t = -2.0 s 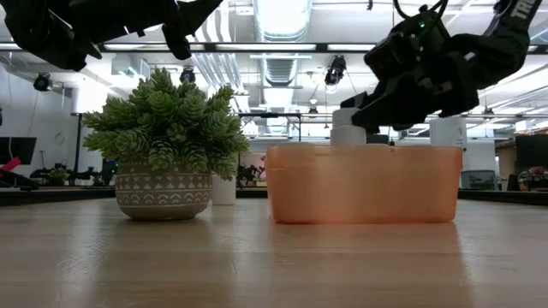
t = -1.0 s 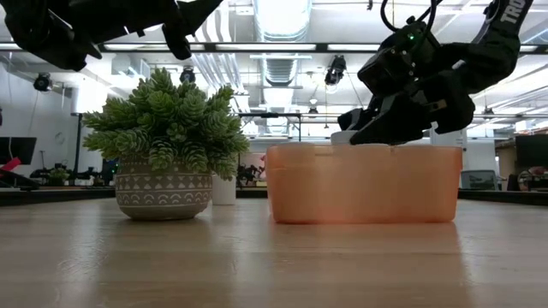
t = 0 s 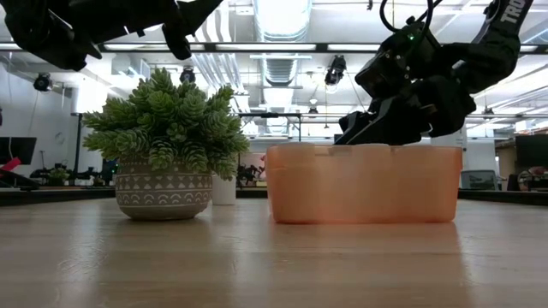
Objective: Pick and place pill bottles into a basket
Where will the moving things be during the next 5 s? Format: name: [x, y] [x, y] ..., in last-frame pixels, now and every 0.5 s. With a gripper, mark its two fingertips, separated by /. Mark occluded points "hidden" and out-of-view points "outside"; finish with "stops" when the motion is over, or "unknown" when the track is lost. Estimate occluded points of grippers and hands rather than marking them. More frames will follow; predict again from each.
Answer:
robot's left gripper: outside outside outside [198, 18]/outside [191, 38]/[191, 21] [197, 69]/[200, 55] [205, 91]/[211, 80] [206, 100]/[212, 91] [206, 113]/[213, 107] stops
robot's right gripper: [345, 147]/[328, 151] [329, 123]/[314, 128] [306, 108]/[300, 114] [341, 76]/[333, 84] [391, 58]/[381, 69] [403, 59]/[393, 71] [412, 94]/[402, 102] [439, 103]/[427, 111] [441, 97]/[428, 104] [436, 84]/[424, 91] [435, 78]/[420, 86]

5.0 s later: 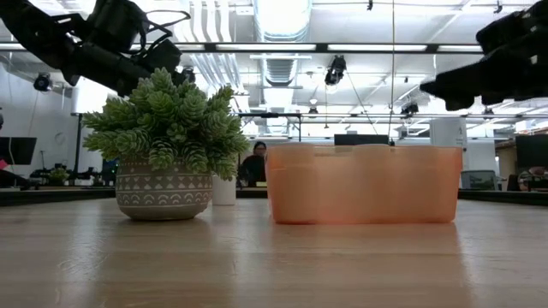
white pill bottle: [223, 179] [223, 179] [223, 179] [223, 179] [223, 179] [223, 179] [223, 179] [224, 177] [229, 170] [234, 162] [244, 144]
robot's left gripper: [207, 113]/[213, 107] [208, 119]/[213, 113] [223, 152]/[227, 150] [225, 149]/[230, 148] [224, 150]/[230, 148] [221, 152]/[230, 150] [225, 163]/[233, 163] [226, 163]/[235, 163] [228, 163]/[233, 164] [238, 147]/[242, 145] [248, 124]/[251, 121]
robot's right gripper: [435, 78]/[420, 86] [423, 114]/[414, 117] [423, 122]/[414, 123] stops

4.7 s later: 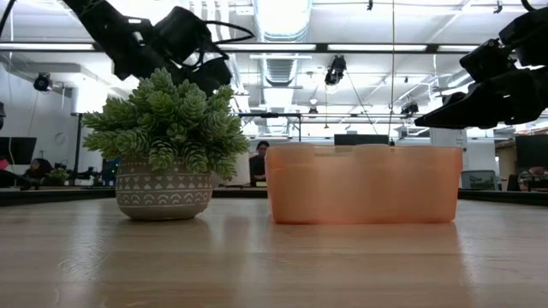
white pill bottle: [236, 159] [249, 133] [256, 108] [265, 86] [284, 77] [303, 69] [314, 74] [313, 98] [308, 125] [296, 147] [292, 156]
robot's left gripper: [240, 141]/[243, 139] [251, 114]/[254, 110] [257, 86]/[261, 81] [264, 63]/[268, 55] [269, 40]/[273, 30] [285, 22]/[291, 10] [317, 48]/[325, 42] [312, 69]/[322, 62] [307, 91]/[319, 84] [293, 117]/[306, 112] [291, 124]/[302, 119]

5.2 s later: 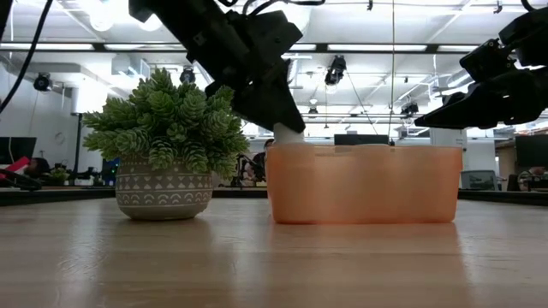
robot's left gripper: [291, 123]/[302, 119] [292, 135]/[306, 132] [294, 126]/[314, 119] [301, 88]/[310, 89] [303, 65]/[311, 63] [281, 28]/[270, 1] [199, 40]/[186, 18] [143, 31]/[121, 7] [131, 24]/[107, 1] [138, 74]/[116, 59] [135, 104]/[113, 94]

